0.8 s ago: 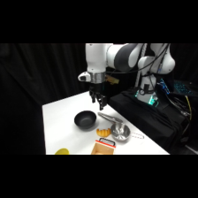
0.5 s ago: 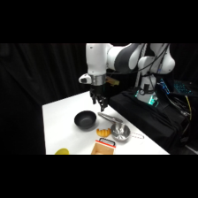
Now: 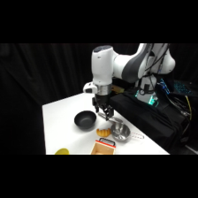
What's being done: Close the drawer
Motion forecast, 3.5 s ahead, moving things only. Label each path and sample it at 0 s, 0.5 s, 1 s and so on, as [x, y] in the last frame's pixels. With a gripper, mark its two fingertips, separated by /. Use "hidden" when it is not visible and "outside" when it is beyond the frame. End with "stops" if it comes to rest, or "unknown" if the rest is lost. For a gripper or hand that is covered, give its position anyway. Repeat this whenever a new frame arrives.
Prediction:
black robot gripper: [97, 113]/[107, 121] [99, 123]/[111, 131] [99, 129]/[112, 137] [98, 136]/[112, 143] [97, 142]/[113, 149] outside outside outside

